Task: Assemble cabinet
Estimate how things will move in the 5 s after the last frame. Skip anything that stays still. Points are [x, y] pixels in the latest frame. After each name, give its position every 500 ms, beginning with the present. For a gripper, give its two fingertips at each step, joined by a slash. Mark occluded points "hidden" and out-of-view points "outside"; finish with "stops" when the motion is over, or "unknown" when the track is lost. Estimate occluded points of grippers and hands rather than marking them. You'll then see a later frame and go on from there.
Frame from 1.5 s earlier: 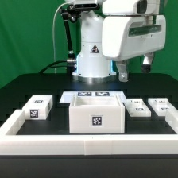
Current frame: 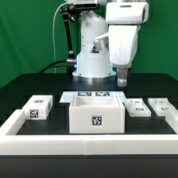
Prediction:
gripper: [123, 84]/[126, 75] [122, 86]/[122, 77] [117, 92]/[111, 82] [109, 91]/[103, 82] [106, 93]/[101, 84] [105, 104]/[100, 93] [105, 104]/[101, 94] [105, 103]/[101, 92] [105, 109]/[102, 98] [104, 112]/[102, 103] [103, 109]/[103, 107]

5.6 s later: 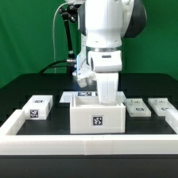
white cabinet body: [97, 113] [100, 115] [115, 121] [136, 123] [149, 123] stops
gripper: [103, 108]/[103, 107] [103, 109]/[102, 109] [123, 116]/[122, 115] [145, 118]/[144, 118] [155, 117]/[154, 116] [155, 118]/[154, 115] [156, 123]/[151, 111] [156, 124]/[150, 110] [156, 106]/[149, 94] [159, 96]/[153, 86] [158, 96]/[152, 87]

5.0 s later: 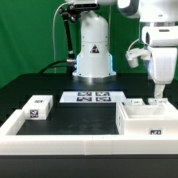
white cabinet door: [163, 107] [163, 107] [163, 107] [163, 107] [164, 107] [164, 106] [159, 99] [152, 96] [149, 96] stops
gripper: [158, 96]/[152, 87] [169, 96]/[162, 88] [168, 102]/[161, 93] [165, 108]/[160, 99] [163, 105]/[162, 102] [163, 103]/[163, 102] [161, 91]/[160, 91] [149, 93]/[149, 92] [148, 92]/[148, 91] [147, 90]/[147, 89] [148, 92]/[148, 91]

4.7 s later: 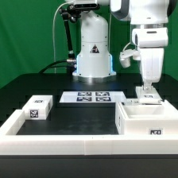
white cabinet door: [148, 95] [149, 96] [149, 97] [148, 97] [148, 96] [147, 95] [148, 97] [150, 100] [154, 103] [157, 106] [160, 109]
gripper: [147, 90]/[147, 90] [148, 92]/[148, 91] [148, 92]/[148, 92] [147, 93]/[146, 92] [147, 92]/[147, 91] [146, 91]/[146, 90] [147, 91]/[146, 90] [149, 95]/[149, 95] [153, 98]/[153, 97] [153, 98]/[153, 97] [158, 105]/[158, 103]

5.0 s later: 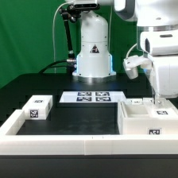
gripper: [158, 105]/[158, 103] [160, 107]/[159, 106] [161, 108]/[159, 105] [163, 112]/[156, 102] [164, 114]/[156, 101] [158, 95]/[150, 85] [145, 90]/[139, 82] [145, 91]/[139, 83] [142, 93]/[137, 84] [140, 101]/[136, 91] [140, 105]/[135, 94]

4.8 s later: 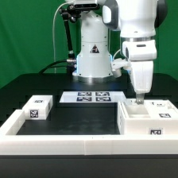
white cabinet door: [137, 107] [137, 107] [137, 106] [136, 104] [136, 95] [130, 91] [128, 93] [130, 96] [130, 97] [129, 97] [128, 97]
gripper: [140, 103]/[135, 93] [140, 106]/[136, 96] [137, 104]/[136, 101] [137, 103]/[136, 102] [136, 94]/[136, 93] [127, 87]/[127, 87] [128, 90]/[128, 89] [130, 93]/[130, 92] [130, 93]/[130, 92] [130, 93]/[130, 92] [128, 93]/[128, 93]

